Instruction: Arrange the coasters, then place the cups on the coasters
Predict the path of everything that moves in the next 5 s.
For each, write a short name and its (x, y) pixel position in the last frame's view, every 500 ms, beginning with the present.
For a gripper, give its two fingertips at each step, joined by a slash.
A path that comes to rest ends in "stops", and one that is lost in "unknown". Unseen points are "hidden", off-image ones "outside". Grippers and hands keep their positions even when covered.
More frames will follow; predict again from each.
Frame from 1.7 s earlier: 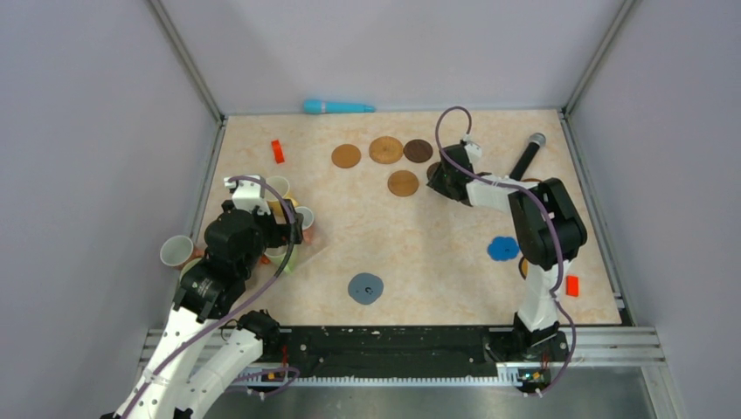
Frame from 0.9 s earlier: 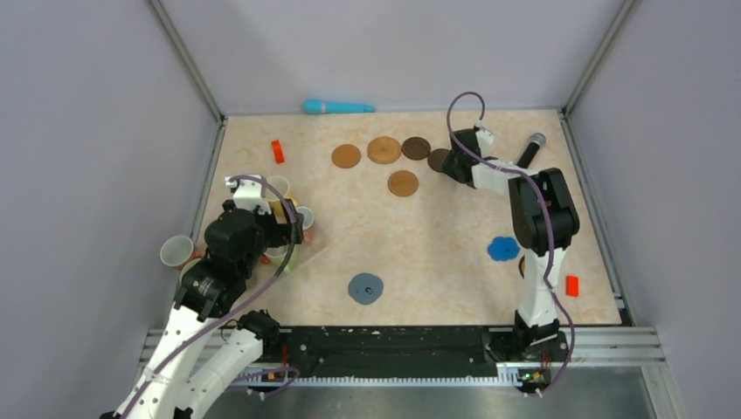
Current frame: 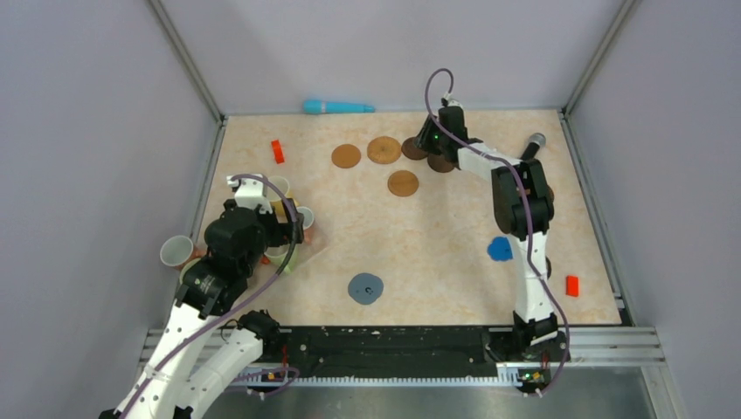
robot's right gripper: (413, 143)/(420, 145) (401, 151)/(408, 152) (395, 155)/(401, 156) (396, 157)/(403, 158) (402, 156)/(411, 158) (422, 168)/(431, 170) (434, 165)/(443, 168) (435, 158)/(444, 160) (425, 163)/(433, 165) (411, 161)/(418, 163) (409, 158)/(416, 160)

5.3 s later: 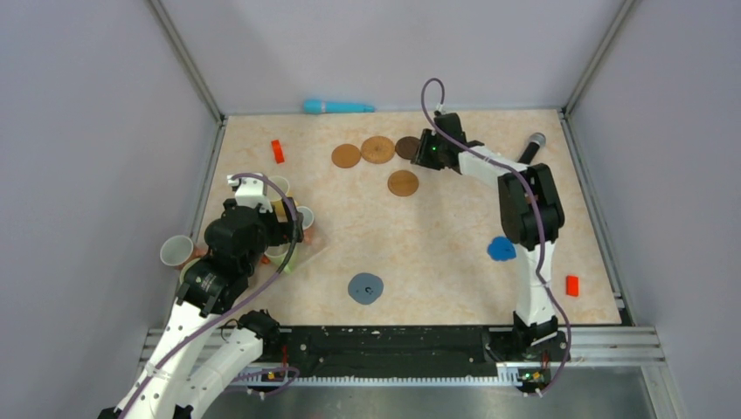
light brown round coaster: (403, 183) (403, 183) (404, 183) (418, 179) stops
robot's right gripper: (412, 162)/(419, 164) (402, 174)/(409, 175) (402, 182)/(409, 183) (423, 173)/(428, 175) (426, 172)/(433, 173) (398, 198)/(407, 198) (368, 282)/(387, 266) (363, 291)/(384, 264) (363, 301)/(382, 272) (355, 297)/(374, 270) (359, 285)/(376, 266)

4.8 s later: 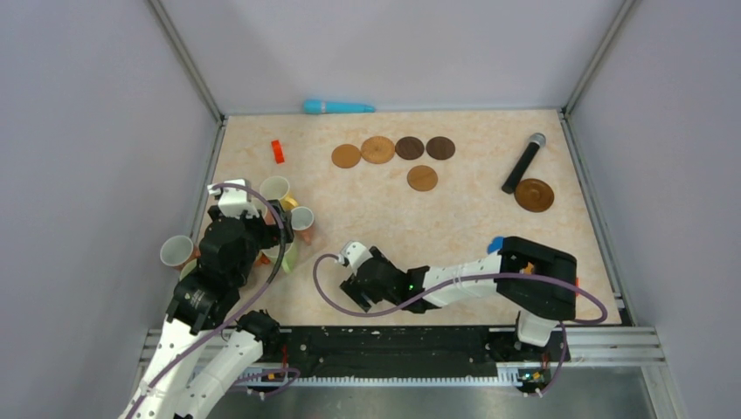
grey-blue round coaster: (366, 287) (369, 282) (371, 278) hidden hidden hidden (386, 245) (386, 245) (386, 245) hidden hidden
robot's right gripper: (356, 292)/(374, 269) (365, 265)/(384, 250) (372, 257)/(394, 242) (370, 295)/(389, 271) (367, 282)/(385, 263) (379, 246)/(396, 237) (387, 227)/(403, 219) (383, 270)/(405, 253) (384, 263)/(405, 250) (385, 243)/(402, 235) (383, 218)/(399, 212)

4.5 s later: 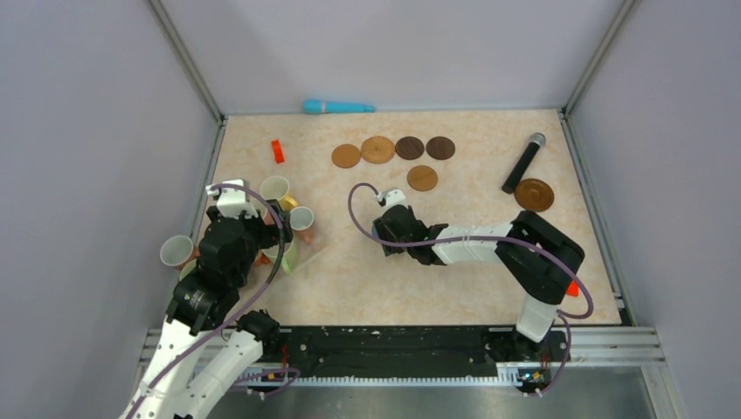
robot's right gripper: (386, 240)/(403, 233) (383, 216)/(399, 210) (384, 201)/(399, 196) (391, 194)/(407, 191) (390, 195)/(405, 191) (367, 197)/(378, 193) (369, 189)/(381, 186) (371, 197)/(384, 194) (404, 200)/(436, 204) (487, 204)/(519, 222) (495, 234)/(523, 255)

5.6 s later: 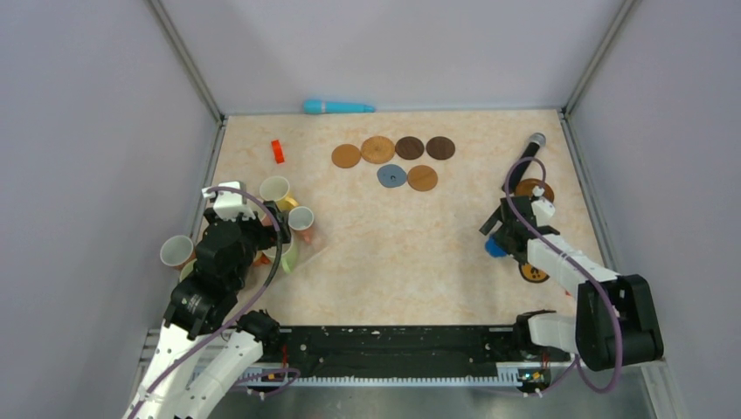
bright blue flower-shaped coaster: (500, 245) (489, 238) (474, 232) (457, 233) (455, 238) (433, 242) (416, 244) (417, 247) stops
robot's right gripper: (489, 231)/(515, 251) (484, 228)/(505, 241) (464, 218)/(485, 224) (437, 219)/(462, 222) (441, 232)/(466, 233) (422, 241)/(444, 239) (392, 231)/(409, 229) (365, 209)/(381, 206) (389, 247)/(415, 233) (402, 258)/(430, 245) (408, 264)/(436, 254)

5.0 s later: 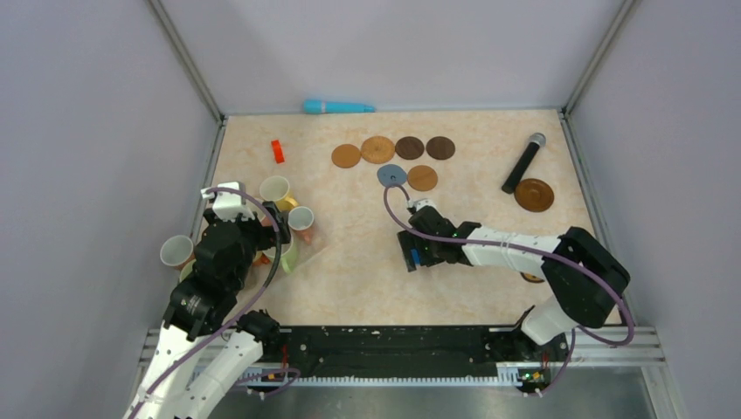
bright blue flower-shaped coaster: (418, 252) (404, 248) (402, 247) (401, 247) hidden hidden (366, 198) (361, 193) (359, 190) stops
robot's right gripper: (408, 263)/(435, 254) (398, 248)/(419, 241) (399, 250)/(423, 242) (401, 263)/(420, 255) (392, 253)/(409, 247) (375, 236)/(391, 230) (363, 212)/(379, 206) (355, 198)/(370, 193) (360, 189)/(375, 185) (355, 194)/(374, 188) (348, 203)/(373, 193)

